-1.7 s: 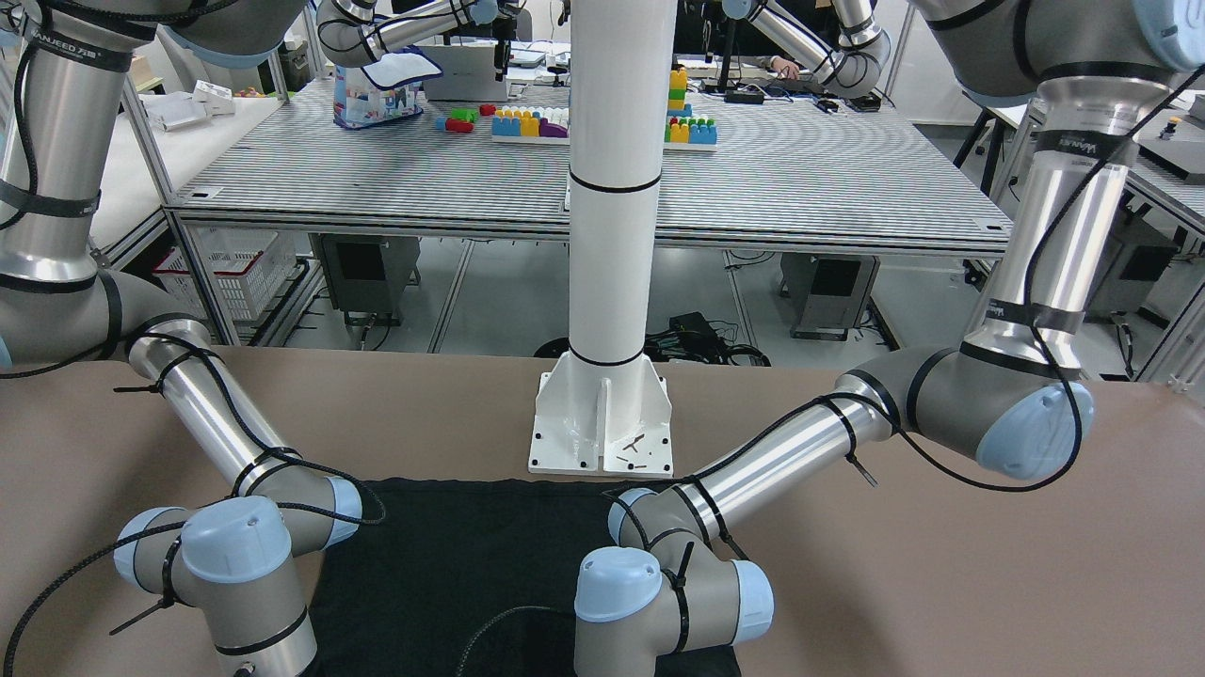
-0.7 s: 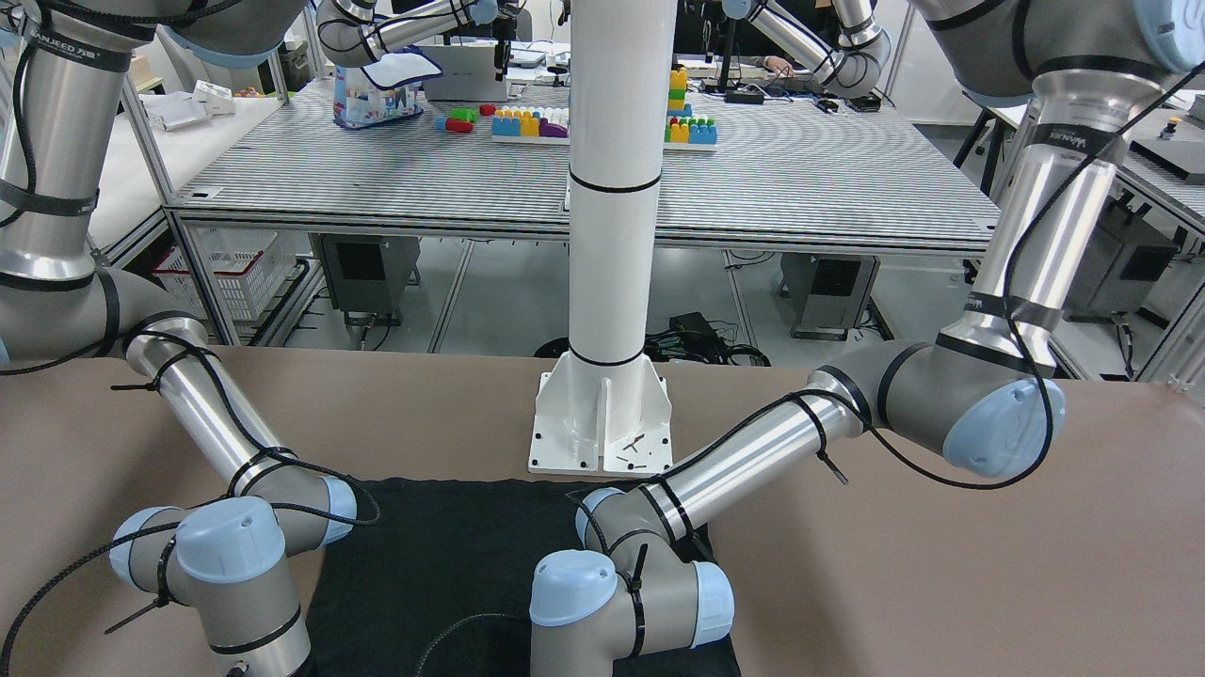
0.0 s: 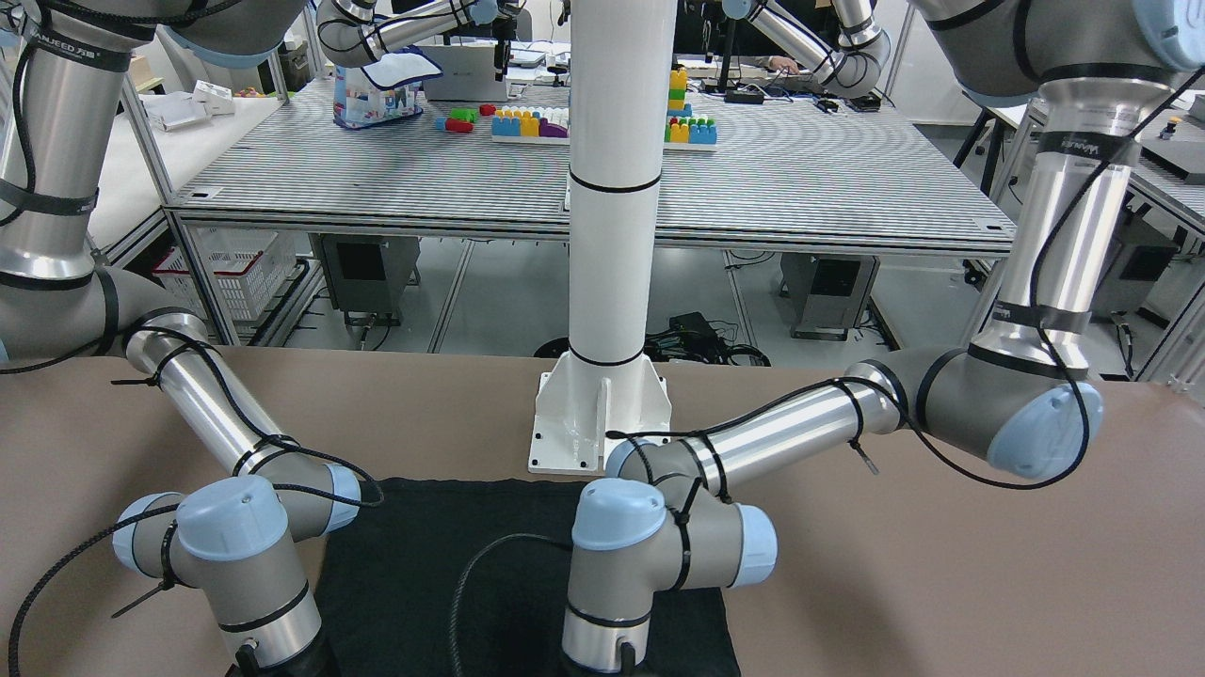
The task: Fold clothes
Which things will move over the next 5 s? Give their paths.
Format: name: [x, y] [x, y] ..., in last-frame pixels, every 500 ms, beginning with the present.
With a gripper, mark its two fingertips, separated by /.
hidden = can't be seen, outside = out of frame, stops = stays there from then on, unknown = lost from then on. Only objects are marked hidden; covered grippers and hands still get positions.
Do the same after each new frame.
left gripper: outside outside [346, 604]/[278, 623] [343, 557]/[289, 574] [352, 515]/[306, 531] [367, 492]/[322, 507] [373, 482]/[332, 494] [371, 484]/[355, 492] stops
right gripper: outside outside [670, 611]/[738, 619] [668, 592]/[733, 603] [669, 584]/[733, 596] [674, 588]/[738, 599] [678, 591]/[742, 600] [681, 592]/[746, 601] [676, 582]/[741, 592] [676, 556]/[737, 568] [684, 518]/[737, 533]

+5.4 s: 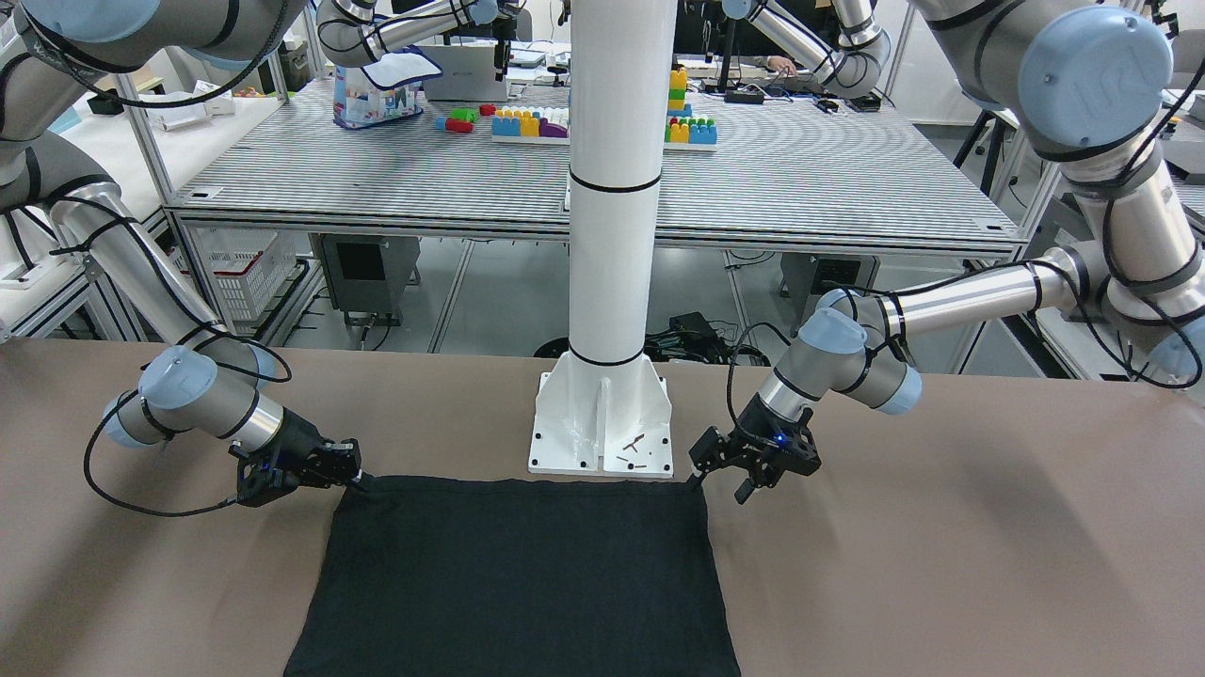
black T-shirt: [518, 587] [518, 587] [518, 587] [518, 586] [518, 584] [520, 577] [527, 553] [534, 529] [537, 536] [537, 558] [537, 581]
left gripper: [361, 480]/[356, 485] [362, 480]/[357, 485] [363, 480]/[357, 485] [365, 479]/[360, 484] [369, 477]/[363, 483] [370, 464]/[364, 469] [365, 418]/[360, 424] [359, 373]/[355, 378] [355, 394]/[350, 400] [350, 449]/[345, 455] [345, 504]/[340, 510]
right gripper: [691, 485]/[738, 502] [685, 484]/[729, 499] [678, 482]/[721, 496] [679, 479]/[711, 490] [685, 476]/[702, 482] [692, 461]/[698, 463] [704, 413]/[709, 416] [715, 366]/[721, 369] [725, 378]/[731, 383] [734, 422]/[739, 426] [742, 465]/[748, 470]

